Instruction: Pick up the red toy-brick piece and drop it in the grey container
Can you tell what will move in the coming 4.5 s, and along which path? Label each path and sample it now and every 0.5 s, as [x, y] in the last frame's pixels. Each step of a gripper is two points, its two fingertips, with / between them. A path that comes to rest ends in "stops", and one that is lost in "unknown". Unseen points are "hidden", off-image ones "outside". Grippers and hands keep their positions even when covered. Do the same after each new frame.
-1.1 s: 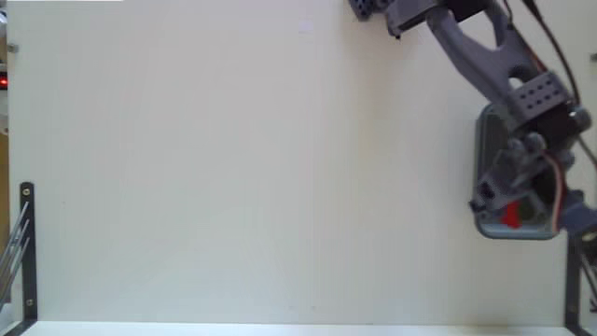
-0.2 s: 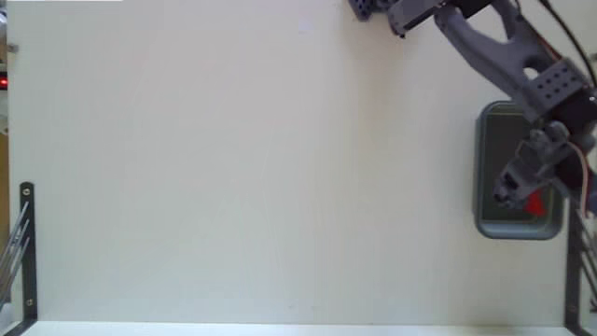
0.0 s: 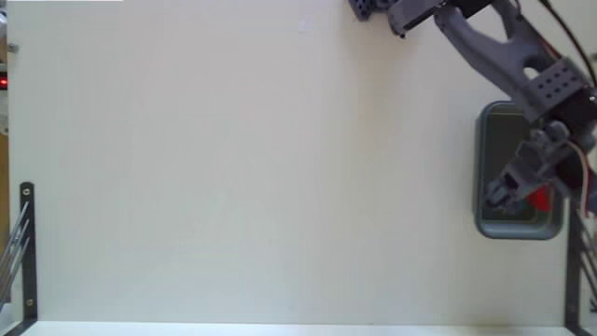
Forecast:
red toy-brick piece: [534, 191] [499, 168] stops
gripper: [562, 186]/[518, 133] [564, 185]/[507, 113] [564, 185]/[507, 113] [561, 186]/[505, 114] [529, 188]/[482, 111] [486, 181]/[454, 101] [448, 167]/[430, 87] [419, 153]/[414, 75] [410, 145]/[408, 69] [409, 145]/[408, 69]

